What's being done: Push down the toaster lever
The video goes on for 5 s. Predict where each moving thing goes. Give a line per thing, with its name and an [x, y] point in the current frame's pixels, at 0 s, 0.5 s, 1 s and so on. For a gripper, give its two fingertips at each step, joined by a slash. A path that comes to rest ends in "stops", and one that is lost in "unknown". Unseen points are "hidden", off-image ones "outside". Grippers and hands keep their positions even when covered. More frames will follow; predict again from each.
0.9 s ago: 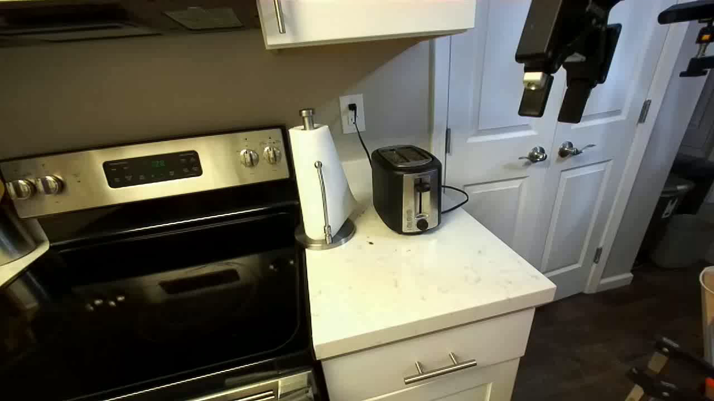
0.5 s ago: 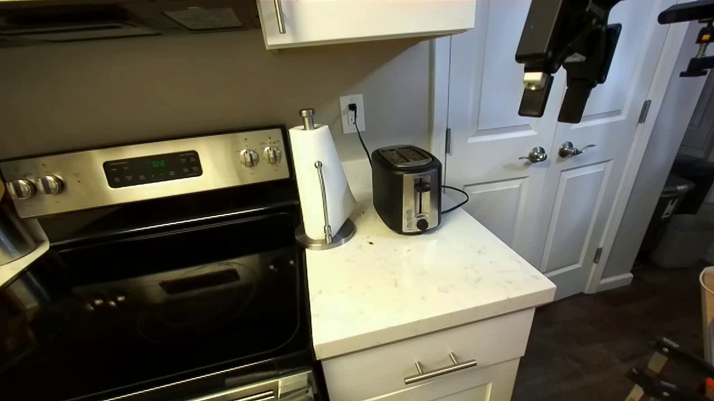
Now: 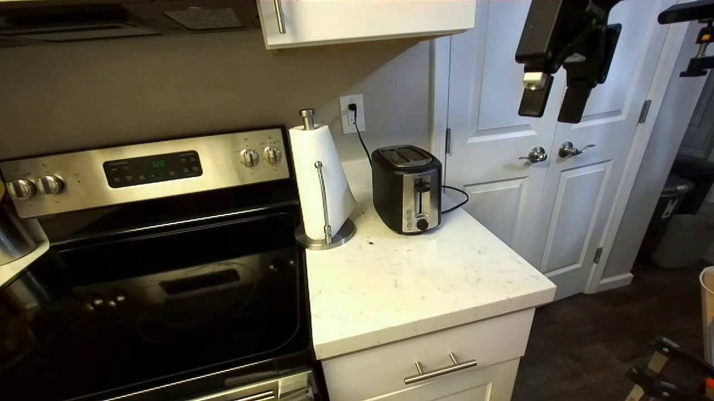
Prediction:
gripper: [568, 122]/[531, 117] [566, 121]/[528, 117] [543, 128]/[510, 126] [506, 141]/[491, 143] [465, 155]/[465, 155] [438, 162]/[438, 162] [424, 168]/[423, 168] [418, 182]/[418, 182] [426, 182]/[426, 182] [427, 180]/[427, 180] [424, 189]/[424, 189]

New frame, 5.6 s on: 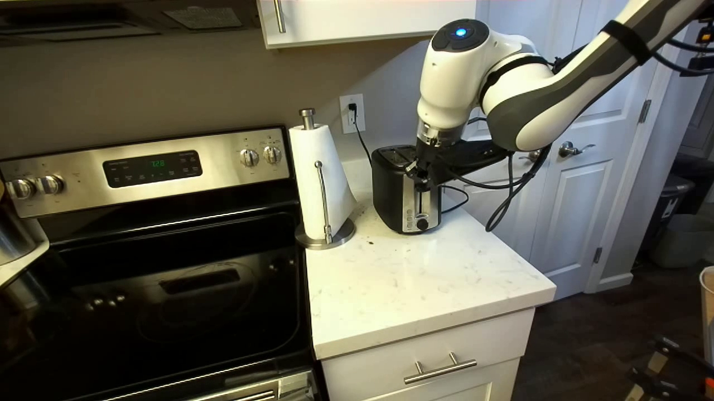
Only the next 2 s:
gripper: [428, 183]/[427, 184] [427, 187]/[427, 187] [423, 192]/[423, 192] [423, 202]/[422, 202] [414, 228]/[414, 228]

